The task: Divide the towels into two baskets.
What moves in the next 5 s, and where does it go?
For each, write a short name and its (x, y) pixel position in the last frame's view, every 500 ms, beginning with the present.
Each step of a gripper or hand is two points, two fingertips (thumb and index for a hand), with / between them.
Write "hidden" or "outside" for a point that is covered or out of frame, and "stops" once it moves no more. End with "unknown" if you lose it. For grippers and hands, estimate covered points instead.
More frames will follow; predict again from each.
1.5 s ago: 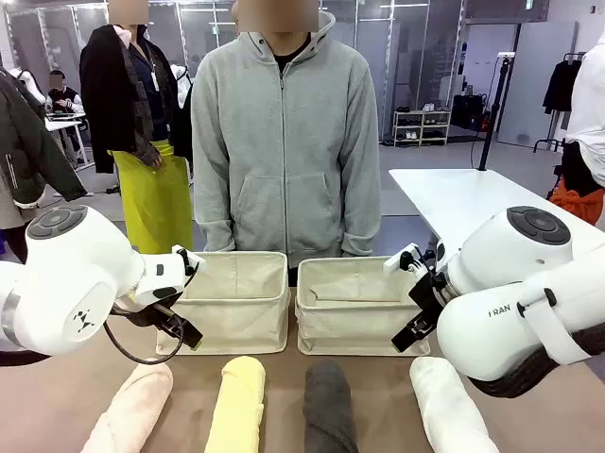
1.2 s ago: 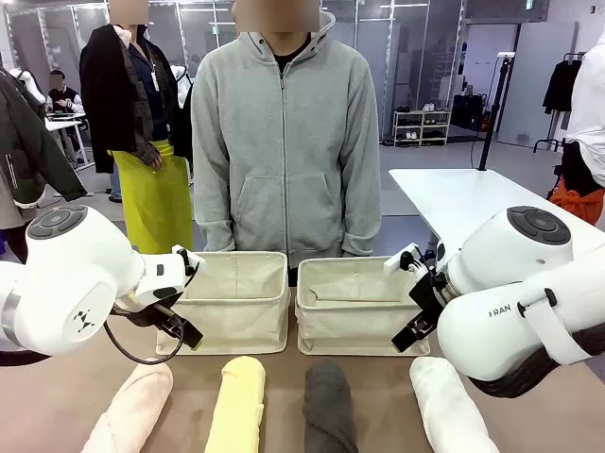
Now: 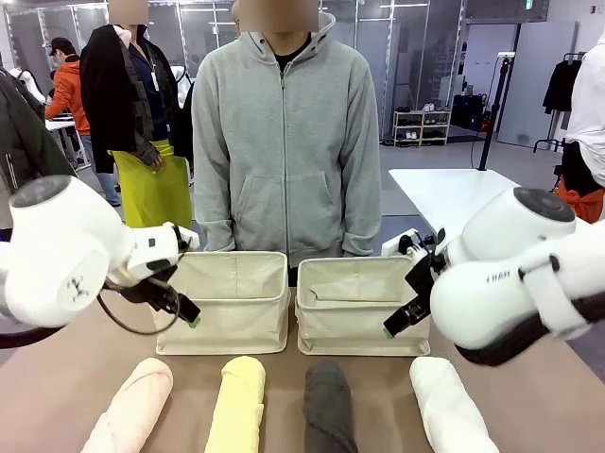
human hand: outside outside outside outside outside (248, 224)/(239, 235) (248, 234)/(236, 251) (246, 236)/(232, 256) (240, 234)/(227, 256) (228, 235)/(217, 257) (224, 236)/(215, 259)
robot's left gripper: (195, 321)/(164, 305) (173, 280)/(158, 291) (72, 274)/(74, 306) outside outside outside outside outside (24, 299)/(5, 325) (90, 335)/(61, 347) (126, 367)/(88, 374)
robot's right gripper: (420, 313)/(388, 331) (430, 303)/(408, 297) (521, 317)/(517, 286) outside outside stops

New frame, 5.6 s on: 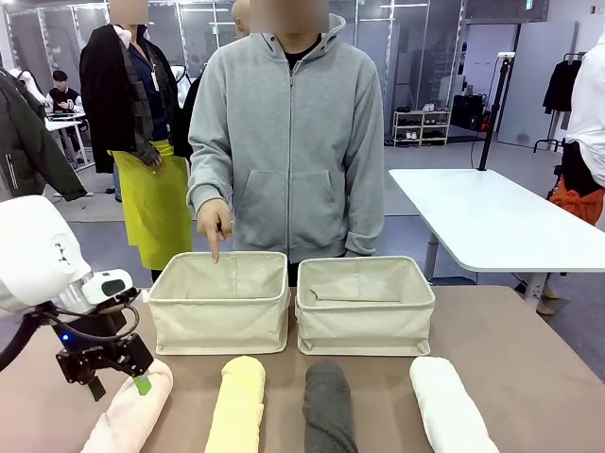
rolled pink towel: (129, 411) (130, 412) (130, 411) (112, 396) (83, 373) (73, 357) (107, 314) (179, 268) (209, 255) (226, 271) (233, 291)
human hand: (226, 237)/(216, 263) (228, 238)/(217, 264) (230, 238)/(218, 264) (230, 238)/(219, 263) (230, 237)/(218, 262) (230, 237)/(218, 263) (230, 238)/(218, 264) (232, 237)/(221, 262) (236, 234)/(227, 259) outside outside
robot's left gripper: (145, 392)/(104, 396) (154, 416)/(114, 417) (150, 426)/(130, 427) (147, 398)/(131, 398) (97, 382)/(93, 372) (99, 381)/(96, 370) (115, 326)/(121, 310) (185, 274)/(194, 261) (213, 266)/(218, 256) (231, 283)/(236, 271) (228, 287)/(236, 267)

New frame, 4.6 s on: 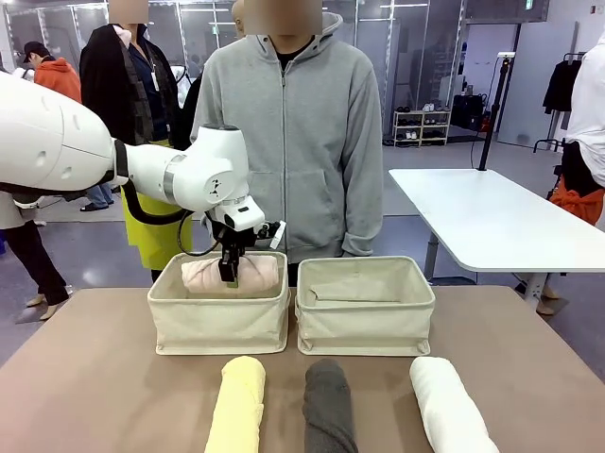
rolled pink towel: (230, 275) (234, 295) (236, 302) stops
human hand: outside outside outside outside outside outside outside outside outside (266, 226)/(267, 238) (266, 231)/(260, 249)
robot's left gripper: (232, 285)/(238, 272) (228, 286)/(235, 269) (228, 281)/(235, 261) (230, 285)/(237, 265) (231, 280)/(237, 261) (175, 257)/(179, 247) (68, 288)/(73, 295) outside outside stops

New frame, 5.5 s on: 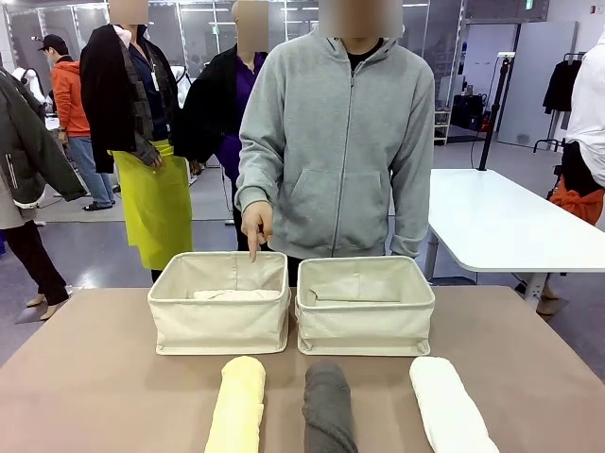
rolled yellow towel: (237, 411) (237, 411) (237, 411) (237, 411) (237, 411) (237, 411) (240, 412) (235, 403) (228, 391) (185, 385) (133, 380)
human hand: (267, 238)/(252, 262) (258, 236)/(245, 260) (237, 234)/(225, 260) (236, 234)/(224, 261) (237, 235)/(225, 262) stops
robot's left gripper: outside outside (30, 345)/(23, 367) (142, 328)/(115, 349) (219, 350)/(187, 368) (250, 393)/(214, 409) (256, 409)/(224, 422) (251, 413)/(240, 417) (249, 394)/(234, 399) (166, 356)/(155, 352) (122, 386)/(128, 369)

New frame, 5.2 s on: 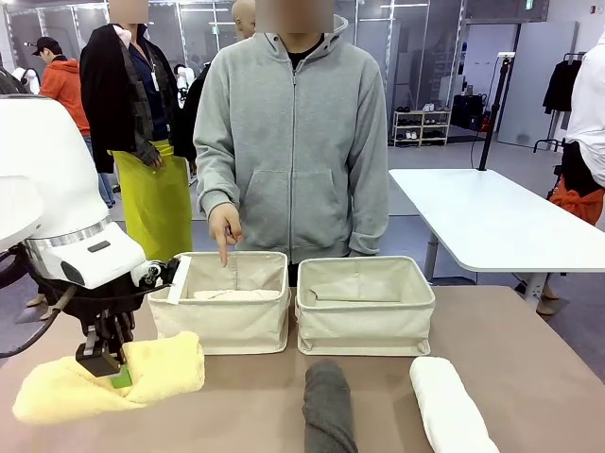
rolled yellow towel: (112, 378) (114, 374) (163, 294) (195, 277) (215, 270) (217, 278) (221, 288) hidden hidden hidden hidden
robot's left gripper: (126, 382)/(132, 365) (129, 379)/(134, 362) (172, 300)/(176, 288) (210, 265)/(212, 254) (223, 269)/(224, 260) (223, 283)/(225, 273) (223, 287)/(227, 269) (222, 283)/(225, 258) (224, 286)/(228, 262) (224, 286)/(228, 261) (217, 270)/(218, 246)

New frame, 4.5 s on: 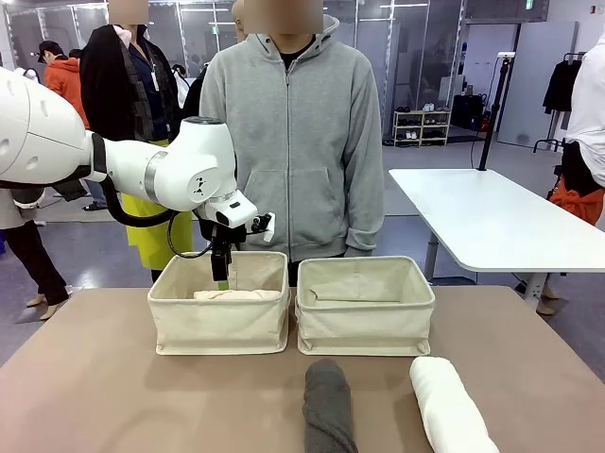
human hand: outside outside outside outside outside (249, 237)/(250, 244) (255, 235)/(247, 252) (256, 236)/(241, 260) (247, 233)/(232, 257) (232, 230)/(218, 256) (226, 231)/(213, 257)
robot's left gripper: (224, 286)/(228, 261) (217, 270)/(218, 246) (167, 261)/(157, 252) (69, 284)/(60, 301) outside outside stops
robot's right gripper: outside outside outside outside outside outside outside outside outside (537, 345)/(513, 324) (501, 349)/(467, 338)

